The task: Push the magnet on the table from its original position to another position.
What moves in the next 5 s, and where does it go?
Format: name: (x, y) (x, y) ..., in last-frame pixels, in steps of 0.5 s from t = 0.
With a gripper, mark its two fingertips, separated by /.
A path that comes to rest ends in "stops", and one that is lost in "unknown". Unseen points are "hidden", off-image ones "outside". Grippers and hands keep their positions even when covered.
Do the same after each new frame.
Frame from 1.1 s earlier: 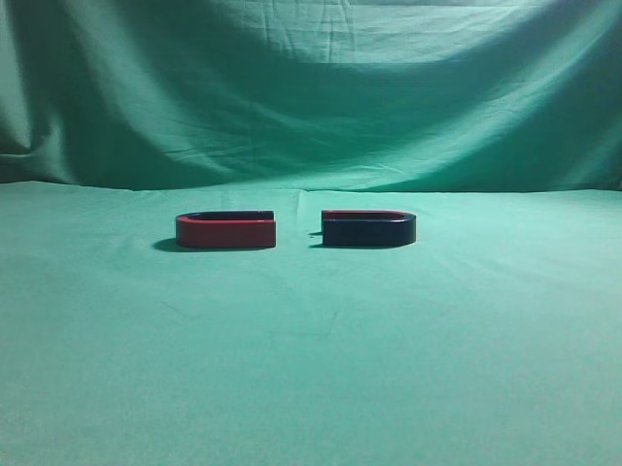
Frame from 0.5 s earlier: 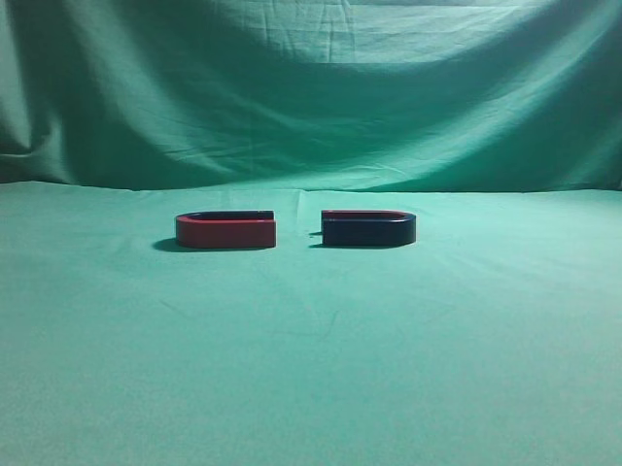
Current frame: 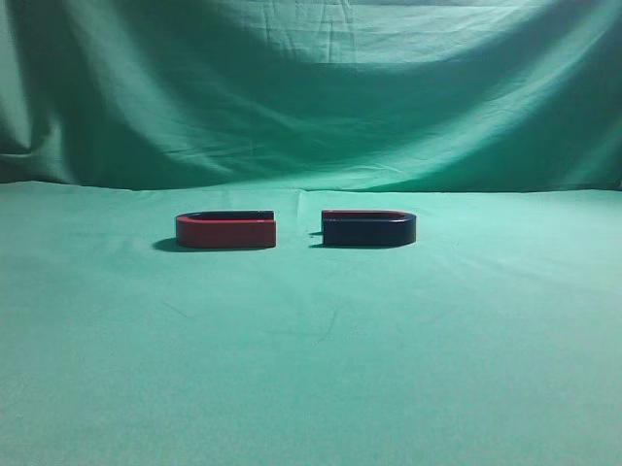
horseshoe magnet with dark blue front: (369, 228) (369, 228) (369, 228) (369, 228) (369, 228) (369, 228) (369, 228) (366, 228) (340, 227) (324, 228) (324, 228)
robot's right gripper: outside outside outside outside outside (473, 64)/(536, 84) (416, 181)/(472, 183) (405, 231)/(457, 229) (370, 232)/(422, 234) (353, 211)/(405, 214) outside

